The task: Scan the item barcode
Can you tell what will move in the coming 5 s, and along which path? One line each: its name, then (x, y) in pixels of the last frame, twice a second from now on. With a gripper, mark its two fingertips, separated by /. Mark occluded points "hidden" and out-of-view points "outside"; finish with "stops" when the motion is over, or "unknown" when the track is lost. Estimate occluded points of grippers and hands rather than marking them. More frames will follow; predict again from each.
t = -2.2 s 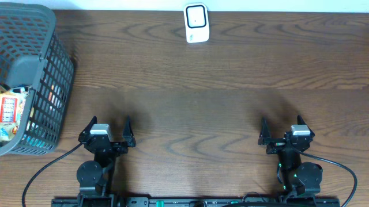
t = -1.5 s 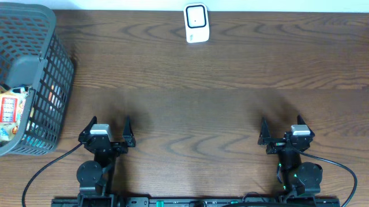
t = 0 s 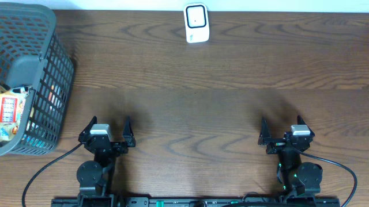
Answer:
robot's left gripper: (97, 118)/(127, 118) (96, 118)/(126, 117) (124, 113)/(143, 120) (100, 103)/(124, 120) (35, 34)/(80, 32) outside outside outside outside/(21, 98) outside/(31, 106) (9, 113)/(39, 108)

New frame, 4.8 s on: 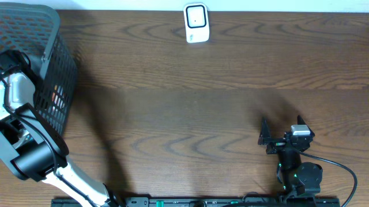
large cream printed packet: hidden hidden hidden (7, 82) (4, 72) (58, 31) (154, 50) (187, 66) (203, 77) (209, 82) (209, 83)
robot's left gripper: (2, 113)/(33, 109) (6, 113)/(36, 107) (21, 111)/(22, 111) (12, 96)/(13, 95) outside (35, 12)/(36, 10) (169, 53)/(171, 52) (209, 82)/(210, 82) (209, 78)/(214, 83) (206, 70)/(220, 80) (147, 21)/(173, 27)

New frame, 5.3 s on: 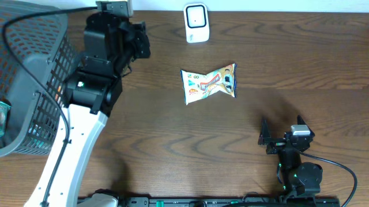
robot's left gripper: (134, 26)/(143, 26) (186, 58)/(193, 59) (211, 88)/(217, 89) (201, 68)/(213, 70) (194, 83)/(207, 84) (188, 91)/(201, 93) (181, 65)/(198, 68) (112, 29)/(137, 24) outside outside outside/(11, 110)

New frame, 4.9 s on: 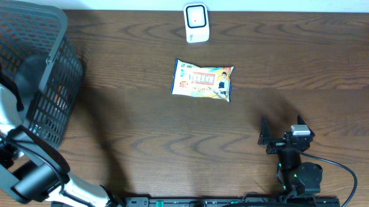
teal wipes packet: hidden hidden hidden hidden hidden (39, 29) (92, 39) (143, 66) (150, 80) stops
robot's left gripper: outside/(8, 108) outside/(13, 115) outside/(2, 115) outside/(7, 125) (9, 118)/(11, 117) (1, 52)/(4, 51) (96, 32)/(99, 31) (145, 63)/(147, 62) (143, 79)/(160, 70) (113, 36)/(139, 27) outside

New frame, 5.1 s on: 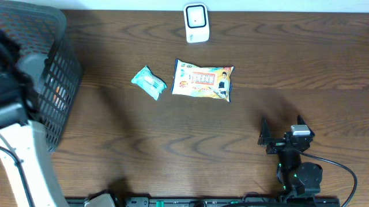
robot's left gripper: outside outside (10, 135)/(20, 120) (23, 147)/(35, 131) (27, 142)/(37, 127) (38, 125)/(47, 110) (21, 140)/(36, 122) (13, 144)/(27, 129) (24, 142)/(26, 140) outside (31, 21)/(32, 19)

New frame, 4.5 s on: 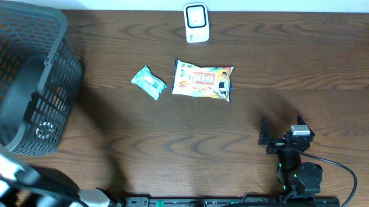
small teal tissue pack: hidden hidden (121, 37) (159, 63) (165, 73) stops
robot's left gripper: outside (31, 21)/(32, 19) (133, 38)/(135, 37) (154, 62)/(160, 61) (152, 64)/(164, 63) (91, 19)/(116, 15) outside/(18, 45) outside (6, 129)/(23, 102) (30, 139)/(46, 114) (34, 141)/(48, 116)

